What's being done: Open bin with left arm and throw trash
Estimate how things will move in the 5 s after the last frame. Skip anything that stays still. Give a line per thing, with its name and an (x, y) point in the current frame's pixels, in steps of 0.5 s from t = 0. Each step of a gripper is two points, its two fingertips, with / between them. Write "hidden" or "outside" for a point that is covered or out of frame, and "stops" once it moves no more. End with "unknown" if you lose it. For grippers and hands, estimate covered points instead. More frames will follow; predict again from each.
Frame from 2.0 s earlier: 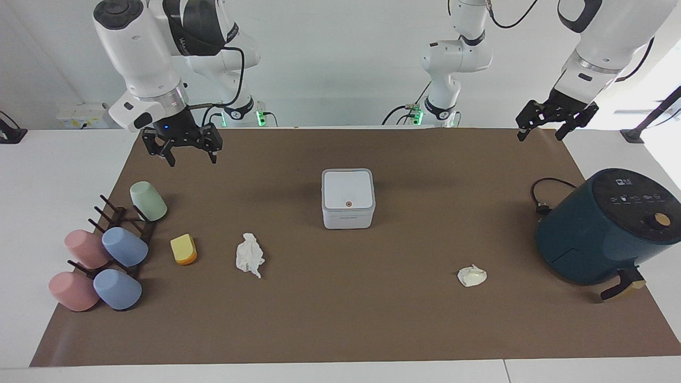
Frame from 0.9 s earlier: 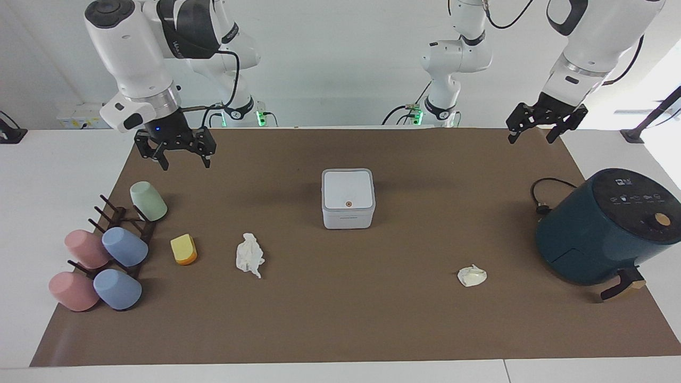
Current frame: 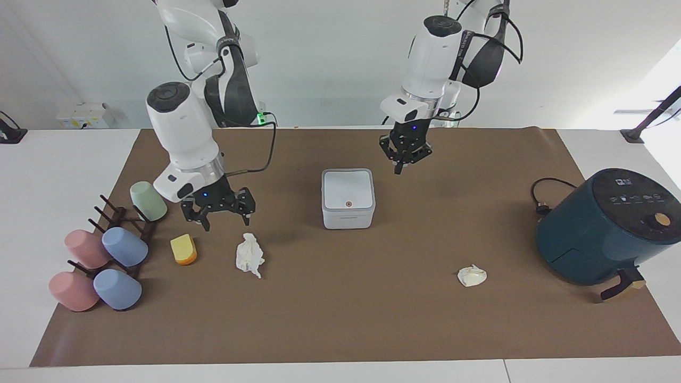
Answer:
white bin lid: (348, 188) (348, 188) (348, 188) (348, 186) (347, 171) (347, 165) stops
large crumpled white tissue: (249, 255) (249, 255) (249, 255) (247, 249) (283, 217) (337, 192) (349, 187) (353, 194) stops
small white tissue ball: (471, 276) (471, 276) (471, 276) (471, 276) (471, 276) (471, 276) (471, 276) (471, 276) (469, 276) (449, 242) (390, 206)
robot's left gripper: (397, 173)/(397, 173) (360, 197)/(361, 197) (348, 207)/(348, 207) (353, 197)/(353, 197) (393, 167)/(393, 167) (439, 179)/(456, 179) (444, 231)/(475, 230) (454, 271)/(484, 270) (470, 279)/(478, 279) (457, 248)/(459, 248) (389, 204)/(391, 204)
robot's right gripper: (210, 229)/(246, 224) (231, 263)/(264, 258) (238, 263)/(263, 260) (249, 251)/(250, 251) (270, 221)/(271, 221) (343, 192)/(344, 192) (351, 188)/(353, 188) (326, 189)/(351, 192) (234, 220)/(270, 215) (179, 241)/(213, 231) (170, 247)/(202, 237)

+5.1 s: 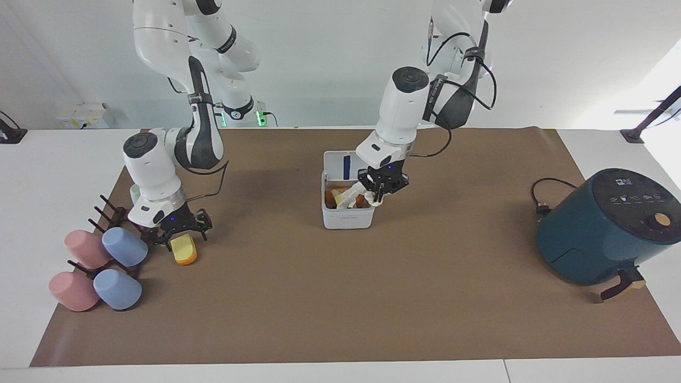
small white tissue ball: (373, 198) (351, 192) (342, 198) stops
yellow sponge cake piece: (183, 249) (183, 249) (186, 248) (231, 232) (313, 198) (348, 183) (353, 187) (363, 195) stops
robot's left gripper: (375, 200)/(377, 200) (344, 200)/(346, 200) (340, 193)/(361, 197) (378, 170)/(411, 171) (448, 178)/(481, 178) (502, 163)/(537, 163) (525, 145)/(561, 146) (524, 140)/(560, 140) stops
robot's right gripper: (172, 250)/(204, 240) (168, 253)/(197, 244) (181, 246)/(187, 245) (235, 223)/(238, 222) (333, 181)/(335, 181) (353, 179)/(356, 179) (341, 177)/(360, 178) (332, 173)/(362, 176) (278, 179)/(313, 180) (193, 163)/(231, 162) (164, 152)/(202, 152)

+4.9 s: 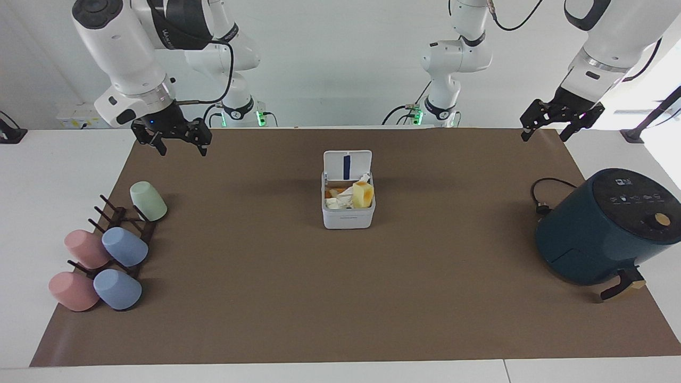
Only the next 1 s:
robot's right gripper: (166, 153)/(204, 153) (155, 151)/(192, 151) (146, 147)/(183, 148)

